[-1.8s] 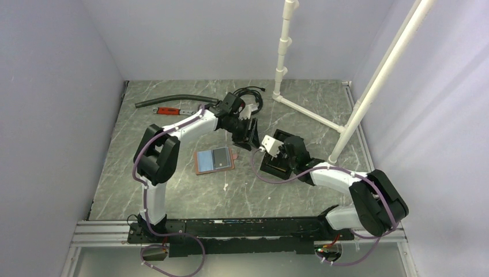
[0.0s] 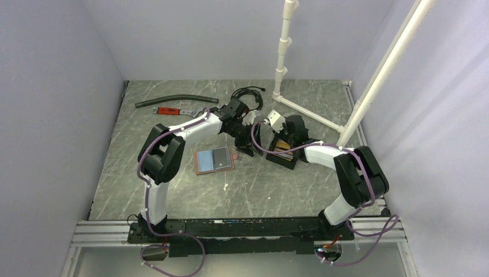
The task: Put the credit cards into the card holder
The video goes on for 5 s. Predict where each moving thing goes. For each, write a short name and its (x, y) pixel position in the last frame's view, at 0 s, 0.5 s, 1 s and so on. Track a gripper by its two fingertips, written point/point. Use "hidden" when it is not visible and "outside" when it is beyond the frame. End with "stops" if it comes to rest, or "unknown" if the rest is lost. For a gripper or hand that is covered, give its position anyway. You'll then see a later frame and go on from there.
black card box: (287, 147) (286, 145) (286, 142) (289, 135) (288, 136) stops
robot's left gripper: (254, 155)/(263, 154) (254, 156)/(263, 155) (255, 157)/(263, 156) (255, 158)/(263, 157) (254, 160)/(263, 158) (267, 155)/(276, 147) (271, 153)/(276, 143) (272, 146)/(274, 141) (263, 149)/(266, 144) (261, 152)/(264, 147) (261, 153)/(263, 148)
robot's right gripper: (287, 133)/(291, 128) (288, 143)/(291, 138) (286, 140)/(292, 133) (291, 131)/(292, 131) (289, 127)/(297, 122) (288, 123)/(297, 118) (285, 127)/(295, 121) (286, 131)/(299, 122) (281, 140)/(295, 128) (279, 140)/(289, 131) (279, 139)/(285, 134)

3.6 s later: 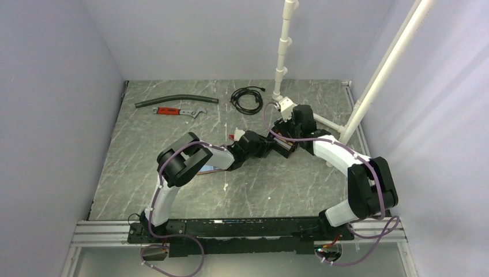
black card box: (289, 136) (288, 137) (286, 138) (285, 138) (284, 139) (283, 140) (282, 140) (281, 141) stops
robot's left gripper: (272, 146)/(274, 141) (263, 149)/(265, 145) (261, 152)/(264, 147) stops
robot's right gripper: (286, 131)/(299, 121) (281, 141)/(294, 129) (279, 139)/(288, 131) (280, 139)/(285, 134) (286, 130)/(288, 128) (285, 131)/(289, 128) (282, 129)/(286, 126) (284, 130)/(286, 128) stops

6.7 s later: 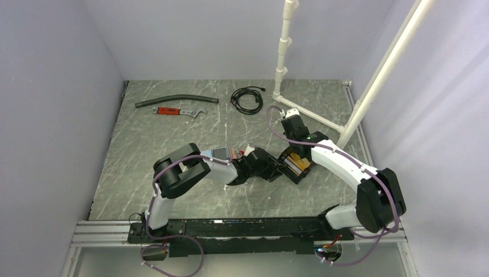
silver credit card: hidden hidden (306, 152) (306, 152) (306, 152) (294, 148) (291, 148) (293, 153) stops
robot's left gripper: (281, 173)/(286, 165) (266, 185)/(277, 175) (275, 160)/(287, 168) (289, 159)/(298, 171) (295, 159)/(295, 159) (291, 155)/(291, 155) (287, 156)/(287, 156) (288, 160)/(288, 160) stops
robot's right gripper: (302, 144)/(302, 144) (306, 151)/(306, 151) (309, 156)/(309, 156) (307, 155)/(307, 155) (304, 148)/(312, 154) (302, 145)/(324, 155) (301, 148)/(313, 160) (302, 151)/(307, 159) stops

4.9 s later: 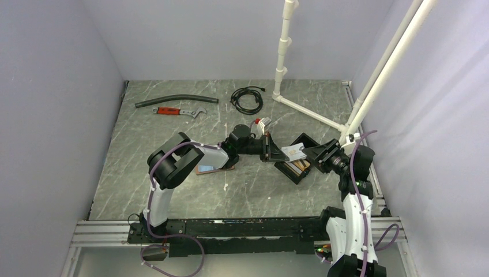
silver credit card: (293, 152) (299, 150) (301, 151) (303, 150) (303, 151) (306, 152) (288, 159) (234, 150) (222, 151) (217, 153) (217, 156)
robot's left gripper: (289, 160)/(289, 160) (295, 160)/(295, 160) (299, 159)/(299, 159) (300, 161)/(300, 161) (299, 164)/(301, 162) (288, 173)/(294, 169) (230, 150)/(241, 148) (195, 156)/(199, 152) (201, 157)/(203, 156) (199, 163)/(200, 163) (199, 164)/(200, 164)
robot's right gripper: (304, 149)/(307, 155) (303, 151)/(304, 155) (306, 153)/(306, 153) (306, 150)/(306, 154) (306, 153)/(306, 153) (309, 154)/(309, 154) (295, 158)/(295, 158) (237, 148)/(237, 148) (221, 153)/(221, 153) stops

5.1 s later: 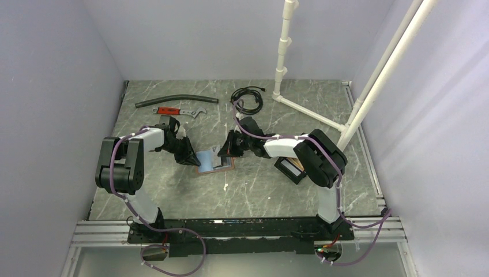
robot's right gripper: (219, 154)/(219, 154) (219, 158)/(219, 158) (217, 158)/(217, 158) (218, 154)/(218, 154) (217, 155)/(217, 155) (216, 156)/(216, 156) (217, 156)/(217, 156) (216, 156)/(216, 156) (215, 157)/(219, 157) (213, 160)/(213, 160) (209, 163)/(210, 163)

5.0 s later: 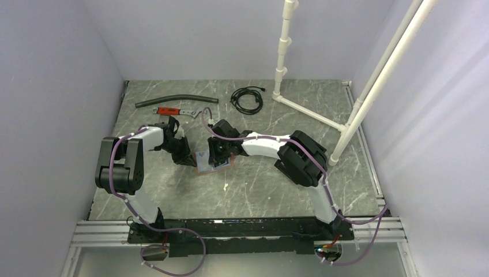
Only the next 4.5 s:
robot's left gripper: (196, 165)/(196, 165) (196, 165)/(196, 165) (196, 161)/(199, 160) (197, 161)/(201, 159) (195, 162)/(200, 159) (197, 161)/(202, 158) (202, 159)/(205, 156) (213, 154)/(217, 151) (226, 157)/(230, 154) (248, 152)/(255, 150)
robot's right gripper: (209, 163)/(210, 163) (212, 165)/(213, 165) (213, 164)/(213, 164) (213, 164)/(213, 164) (213, 164)/(213, 164) (213, 164)/(213, 164) (214, 164)/(214, 164) (218, 156)/(220, 156) (264, 138)/(272, 139) (287, 158)/(306, 160)

